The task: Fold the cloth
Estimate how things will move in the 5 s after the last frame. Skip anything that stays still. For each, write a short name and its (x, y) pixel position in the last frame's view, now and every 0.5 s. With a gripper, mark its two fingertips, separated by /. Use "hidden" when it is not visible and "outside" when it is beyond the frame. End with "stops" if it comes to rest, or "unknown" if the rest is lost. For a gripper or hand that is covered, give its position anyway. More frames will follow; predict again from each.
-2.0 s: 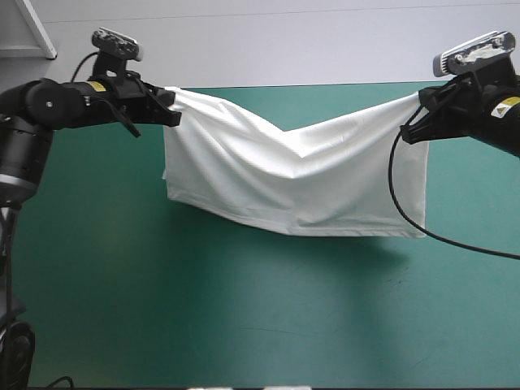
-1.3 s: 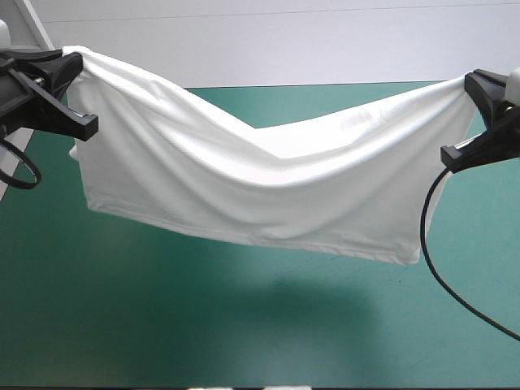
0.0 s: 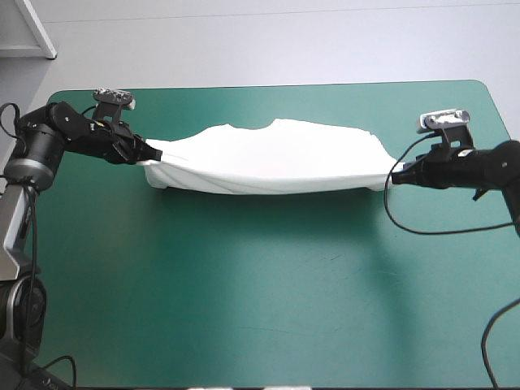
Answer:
white t-shirt: (272, 160) (279, 197) (275, 234) stops
left gripper: (162, 157)/(162, 152) (160, 224)/(160, 219) (157, 289)/(157, 284) (154, 279)/(151, 272) (140, 227)/(133, 214) (150, 210)/(141, 199) (156, 207)/(146, 194) stops
right gripper: (392, 179)/(398, 171) (386, 253)/(393, 245) (384, 305)/(393, 297) (389, 287)/(400, 272) (410, 233)/(413, 212) (417, 214)/(429, 194) (404, 206)/(419, 202) (393, 211)/(406, 220) (388, 222)/(401, 234) (387, 229)/(398, 239) (386, 235)/(396, 245)

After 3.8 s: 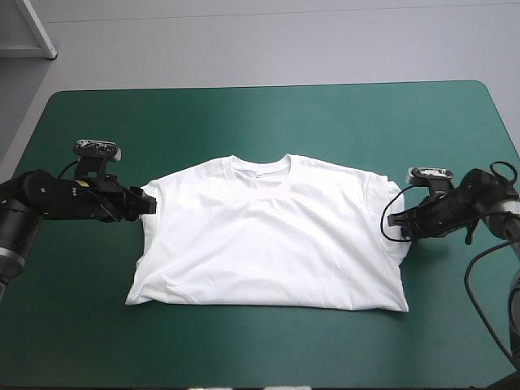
left gripper: (156, 207)/(146, 194) (156, 208)/(147, 195) (156, 209)/(147, 196) (156, 210)/(147, 197) (156, 210)/(147, 197) (156, 211)/(147, 198) (151, 217)/(142, 203) (153, 243)/(145, 233) (156, 272)/(148, 264) (159, 291)/(152, 286) (159, 292)/(158, 288)
right gripper: (388, 220)/(402, 232) (387, 227)/(399, 238) (387, 233)/(397, 243) (385, 237)/(394, 244) (370, 239)/(378, 242) (337, 243)/(344, 243) (342, 227)/(359, 228) (352, 242)/(368, 236) (362, 259)/(376, 246) (370, 278)/(383, 260) (373, 301)/(387, 283)

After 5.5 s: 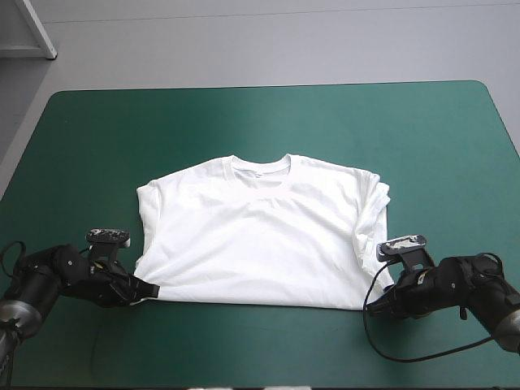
white t-shirt: (266, 236) (264, 246) (262, 240) (261, 222) (260, 215) (262, 208) stops
left gripper: (159, 292)/(158, 288) (153, 305)/(153, 301) (148, 278)/(148, 273) (150, 220)/(150, 215) (166, 181)/(165, 176) (169, 177)/(167, 172) (173, 171)/(166, 164) (216, 175)/(208, 166) (271, 211)/(268, 204) (271, 223)/(278, 216) (271, 223)/(278, 216)
right gripper: (366, 309)/(376, 310) (373, 322)/(383, 314) (373, 294)/(383, 284) (362, 234)/(370, 228) (355, 186)/(361, 183) (359, 175)/(367, 174) (372, 157)/(387, 156) (401, 142)/(418, 136) (393, 184)/(411, 181) (378, 190)/(396, 200) (371, 193)/(384, 203)

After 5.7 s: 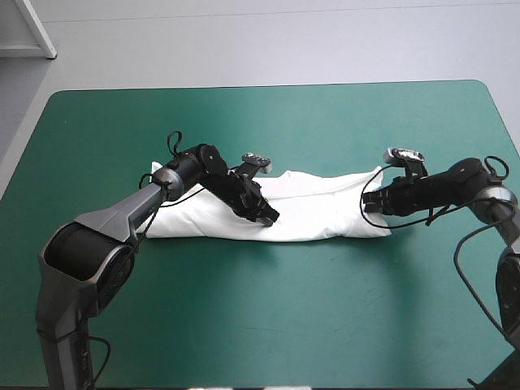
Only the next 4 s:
white t-shirt: (262, 206) (238, 203) (213, 201) (203, 207) (202, 208) (201, 208) (201, 208) (247, 205) (390, 195)
left gripper: (271, 223)/(278, 216) (218, 176)/(212, 165) (161, 142)/(143, 114) (158, 141)/(141, 111) (160, 141)/(141, 111) (161, 139)/(142, 111) stops
right gripper: (362, 197)/(366, 207) (305, 178)/(310, 183) (212, 174)/(219, 176) (134, 203)/(142, 207) (223, 194)/(237, 198) (244, 197)/(255, 203) (246, 202)/(253, 207) (286, 197)/(292, 200) (415, 182)/(422, 184)

